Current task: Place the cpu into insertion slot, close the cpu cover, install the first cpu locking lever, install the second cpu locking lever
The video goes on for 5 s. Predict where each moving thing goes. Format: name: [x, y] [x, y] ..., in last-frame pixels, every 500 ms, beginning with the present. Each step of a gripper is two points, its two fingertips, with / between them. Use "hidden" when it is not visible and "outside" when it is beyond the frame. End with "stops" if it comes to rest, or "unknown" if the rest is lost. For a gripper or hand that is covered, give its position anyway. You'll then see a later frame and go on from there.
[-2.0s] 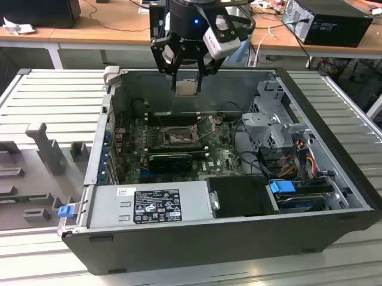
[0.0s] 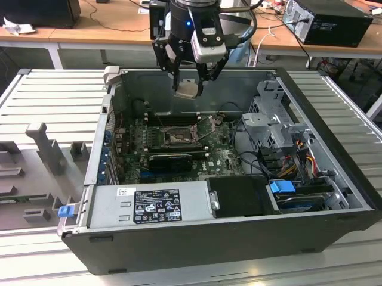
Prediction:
square silver CPU: [187, 90] [187, 91] [188, 91] [188, 92] [188, 93] [189, 93] [189, 94] [189, 95] [190, 97] [191, 98] [191, 99]
gripper: [198, 95]/[178, 91] [198, 96]/[178, 91] [199, 97]/[179, 91] [199, 98]/[180, 91] [199, 99]/[181, 92] [199, 100]/[182, 92] [199, 102]/[184, 92] [199, 103]/[185, 93] [198, 105]/[186, 93] [198, 106]/[188, 94] [197, 108]/[189, 95]

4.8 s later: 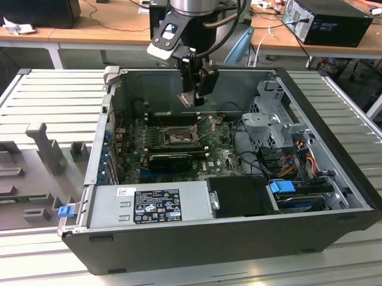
square silver CPU: [191, 99] [191, 100] [192, 101] [193, 103] [193, 104] [193, 105] [193, 106] [193, 107] [193, 109] [192, 111] [192, 114]
gripper: [198, 107]/[188, 95] [197, 109]/[190, 96] [197, 110]/[190, 97] [196, 111]/[190, 98] [196, 113]/[191, 100] [195, 114]/[193, 101] [193, 115]/[194, 102] [192, 116]/[195, 104] [191, 117]/[196, 105] [190, 120]/[196, 108] [190, 123]/[195, 110]

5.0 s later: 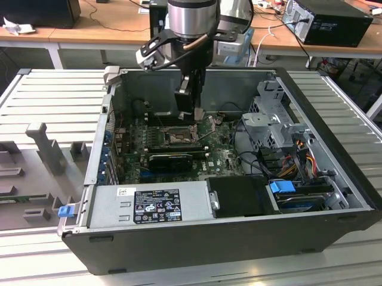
square silver CPU: [192, 114] [191, 115] [191, 116] [191, 117] [191, 118] [190, 119] [190, 120] [190, 121] [188, 123] [187, 126] [187, 127]
gripper: [190, 123]/[195, 110] [190, 125]/[194, 112] [191, 126]/[193, 113] [192, 126]/[191, 113] [193, 126]/[190, 113] [193, 127]/[189, 114] [193, 129]/[189, 116] [193, 130]/[188, 117] [191, 133]/[186, 120] [190, 135]/[185, 122] [189, 137]/[186, 124]

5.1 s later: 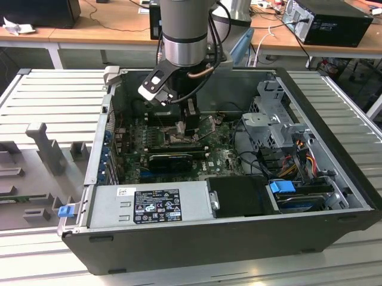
square silver CPU: [187, 127] [186, 128] [186, 128] [186, 128] [185, 128] [184, 128] [183, 128] [181, 129] [180, 130] [180, 132] [179, 133]
metal CPU socket cover: [204, 127] [204, 127] [204, 127] [204, 127] [204, 127] [204, 127] [204, 127] [204, 127] [204, 127] [198, 127] [195, 126]
gripper: [189, 137]/[186, 124] [189, 137]/[185, 124] [188, 137]/[185, 124] [187, 137]/[184, 124] [186, 137]/[183, 124] [185, 137]/[183, 124] [183, 137]/[181, 124] [182, 137]/[180, 125] [181, 138]/[179, 126] [181, 140]/[179, 127] [180, 142]/[178, 129]

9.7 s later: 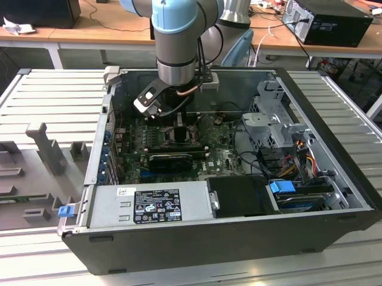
gripper: [180, 146]/[178, 131] [180, 144]/[178, 130] [180, 142]/[179, 128] [180, 141]/[179, 129] [180, 137]/[179, 133] [179, 135]/[179, 134] [179, 134]/[179, 134] [179, 134]/[179, 134] [184, 133]/[184, 133] [188, 133]/[188, 133] [189, 130]/[189, 130]

